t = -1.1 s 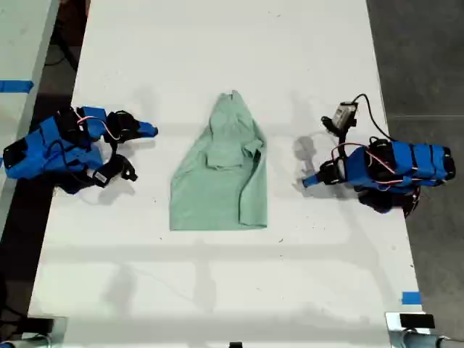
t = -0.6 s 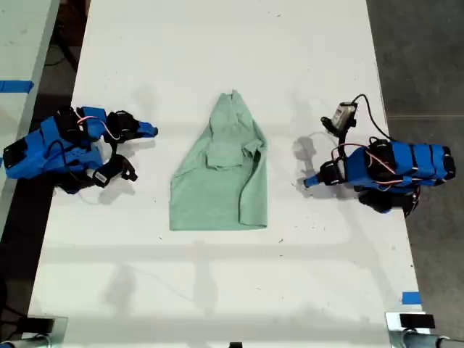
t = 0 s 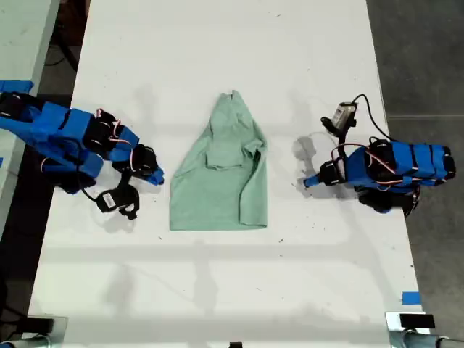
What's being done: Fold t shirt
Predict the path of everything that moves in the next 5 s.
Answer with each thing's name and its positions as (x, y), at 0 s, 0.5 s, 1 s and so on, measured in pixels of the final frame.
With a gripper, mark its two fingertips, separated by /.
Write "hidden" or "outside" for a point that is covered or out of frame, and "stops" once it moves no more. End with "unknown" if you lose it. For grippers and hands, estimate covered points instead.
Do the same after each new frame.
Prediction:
green t-shirt: (223, 174) (225, 174) (226, 175) (226, 175) (225, 177) (229, 173) (233, 170) stops
robot's left gripper: (166, 180)/(166, 180) (171, 200)/(159, 198) (184, 208)/(172, 206) (186, 208)/(186, 208) (187, 204)/(186, 204) (202, 195)/(202, 195) (227, 189)/(227, 189) (237, 197)/(237, 197) (242, 200)/(234, 199) (234, 194)/(226, 193) (176, 160)/(175, 160)

